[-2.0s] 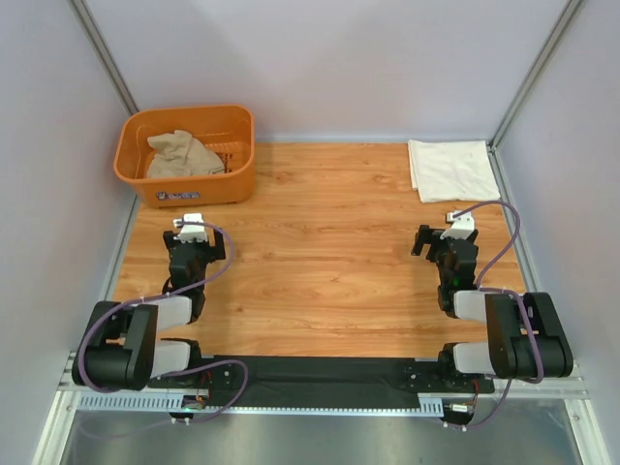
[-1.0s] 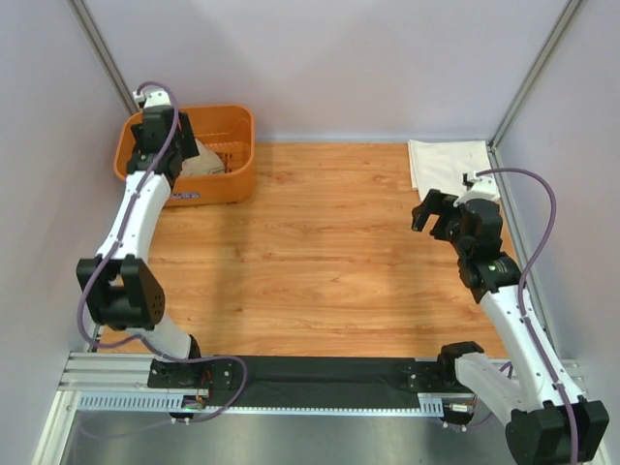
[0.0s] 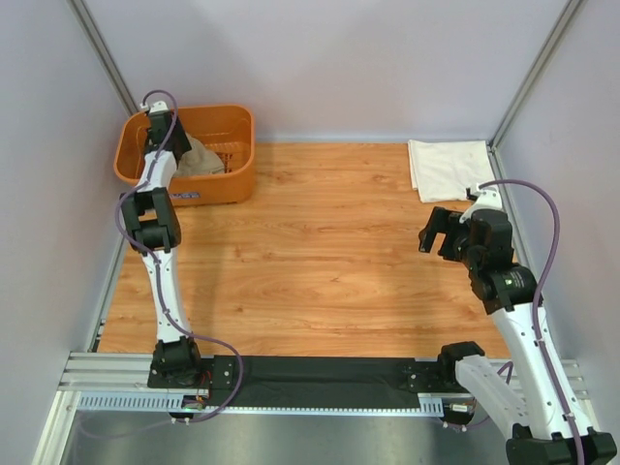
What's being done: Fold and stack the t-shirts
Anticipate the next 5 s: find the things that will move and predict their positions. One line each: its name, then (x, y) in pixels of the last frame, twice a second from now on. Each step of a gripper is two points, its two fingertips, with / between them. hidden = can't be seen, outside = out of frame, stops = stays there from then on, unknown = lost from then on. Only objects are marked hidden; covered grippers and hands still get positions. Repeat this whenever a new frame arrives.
tan t-shirt: (186, 158) (193, 146) (218, 110) (259, 158) (294, 202) (305, 214) (316, 227) (324, 235) (316, 237) stops
robot's left gripper: (170, 150)/(183, 144) (181, 119)/(181, 119) (203, 60)/(203, 60) (249, 46)/(249, 46) (255, 141)/(255, 141) (329, 212)/(345, 213) (254, 234)/(278, 233) (274, 248)/(295, 245) (284, 241)/(287, 241) (275, 247)/(287, 245) (279, 246)/(279, 246)
robot's right gripper: (421, 234)/(457, 240) (413, 223)/(446, 230) (408, 222)/(441, 227) (392, 230)/(423, 231) (386, 244)/(417, 244) (392, 262)/(424, 265) (353, 263)/(382, 265) (323, 258)/(348, 258) (314, 266)/(338, 263) (305, 264)/(324, 258) (307, 272)/(320, 268)

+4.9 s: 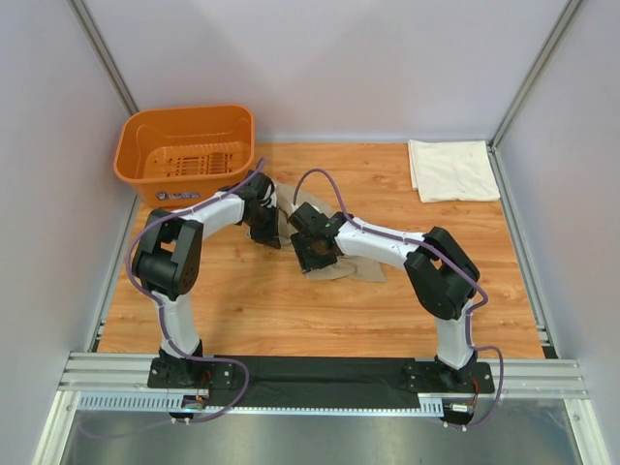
tan t-shirt: (316, 237) (313, 235) (288, 251) (277, 289) (289, 277) (302, 269) (302, 269) (302, 269) (302, 269) (304, 270) (311, 281)
robot's left gripper: (279, 247)/(279, 247) (272, 233)/(272, 233) (221, 196)/(221, 196) (187, 199)/(187, 199) (247, 155)/(247, 155) (223, 183)/(250, 185) (258, 289)/(279, 294) (316, 284)/(331, 298) (327, 298)/(335, 308) (329, 295)/(329, 295) (304, 330)/(304, 330)
robot's right gripper: (306, 271)/(320, 267) (322, 269)/(322, 269) (369, 252)/(369, 252) (414, 311)/(414, 311) (419, 292)/(421, 293) (407, 273)/(434, 281) (386, 272)/(411, 279) (387, 265)/(407, 274) (402, 269)/(422, 279) (401, 273)/(421, 283) (394, 275)/(412, 285)

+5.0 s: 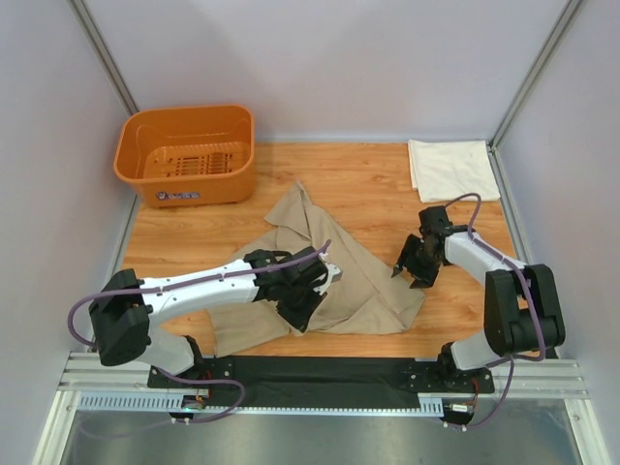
tan t-shirt: (311, 281) (305, 280) (296, 280) (294, 281) (296, 281) (298, 282) (298, 282) (298, 282) (298, 282) (299, 281) (305, 274)
robot's left gripper: (305, 330)/(305, 330) (294, 345)/(294, 345) (308, 303)/(319, 312) (290, 270)/(300, 270) (296, 272)/(305, 271) (293, 254)/(303, 253) (300, 271)/(310, 272) (300, 271)/(309, 272) (300, 271)/(309, 273) (303, 271)/(312, 272) (330, 266)/(337, 266)
robot's right gripper: (394, 276)/(410, 285) (390, 238)/(398, 243) (369, 229)/(390, 238) (329, 271)/(348, 274) (348, 280)/(348, 280) (378, 329)/(397, 333) (365, 295)/(382, 300) (375, 295)/(386, 306) (372, 296)/(379, 305) (379, 307)/(379, 307) (404, 288)/(404, 288)

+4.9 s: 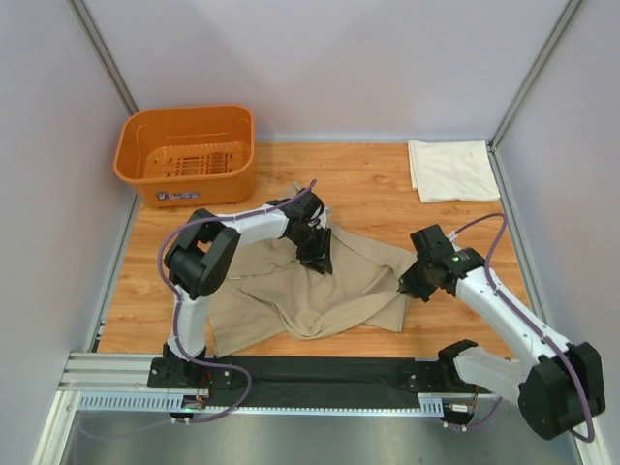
tan t-shirt: (302, 277) (324, 252) (326, 251) (327, 250) (329, 248) (335, 241) stops
robot's left gripper: (324, 272)/(332, 271) (345, 220)/(355, 218) (273, 263)/(292, 268) (276, 323)/(290, 332) (283, 321)/(283, 321) (249, 235)/(266, 242) (265, 293)/(284, 294) (268, 303)/(284, 298) (274, 291)/(284, 286) (275, 292)/(279, 289) (279, 291)/(279, 291)
robot's right gripper: (401, 290)/(401, 290) (412, 285)/(412, 285) (401, 278)/(401, 278) (400, 281)/(400, 281) (400, 285)/(400, 285) (400, 282)/(400, 282) stops

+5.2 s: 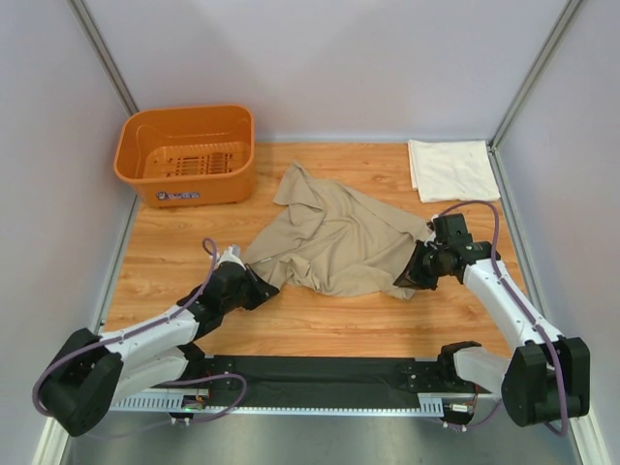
tan t-shirt: (335, 240) (337, 239) (318, 219) (256, 258) (289, 312) (335, 288) (338, 226) (304, 220) (261, 279) (307, 291) (327, 285)
robot's left gripper: (277, 289)/(277, 289) (257, 252)/(257, 252) (213, 176)/(213, 176) (57, 192)/(57, 192) (227, 142)/(227, 142) (306, 157)/(306, 157) (297, 123)/(297, 123) (124, 105)/(124, 105) (55, 155)/(55, 155) (281, 151)/(281, 151) (299, 160)/(299, 160)
robot's right gripper: (395, 284)/(395, 284) (409, 261)/(409, 261) (441, 202)/(441, 202) (507, 238)/(507, 238) (465, 239)/(465, 239) (468, 229)/(468, 229) (473, 207)/(473, 207) (501, 209)/(501, 209) (490, 238)/(490, 238) (458, 243)/(458, 243) (456, 240)/(456, 240)

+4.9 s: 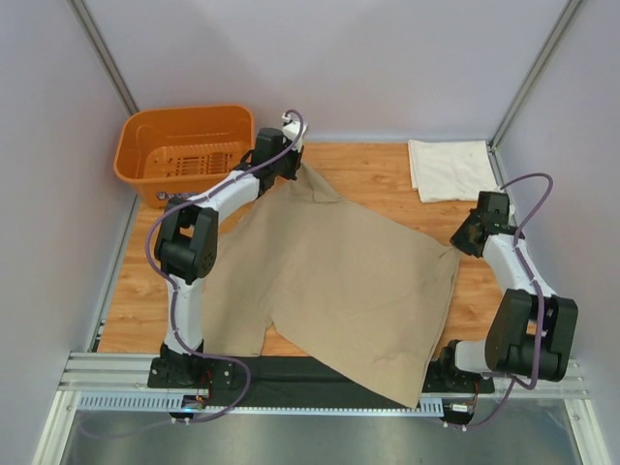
tan t-shirt: (326, 286) (328, 279) (326, 286) (319, 292) (318, 295) (318, 296) (319, 296) (319, 296) (329, 288) (345, 277) (352, 275)
robot's left gripper: (300, 165)/(300, 165) (292, 152)/(292, 152) (278, 170)/(278, 170) (257, 190)/(257, 190) (250, 211)/(250, 211) (245, 222)/(245, 222) (232, 207)/(247, 207) (260, 197)/(271, 200) (259, 186)/(268, 188) (254, 224)/(259, 225) (249, 273)/(254, 271)
robot's right gripper: (455, 244)/(455, 244) (459, 239)/(459, 239) (458, 261)/(458, 261) (449, 284)/(449, 284) (449, 293)/(449, 293) (446, 301)/(446, 301) (433, 284)/(455, 302) (441, 286)/(451, 297) (444, 290)/(449, 298) (466, 238)/(480, 250) (432, 241)/(449, 253)

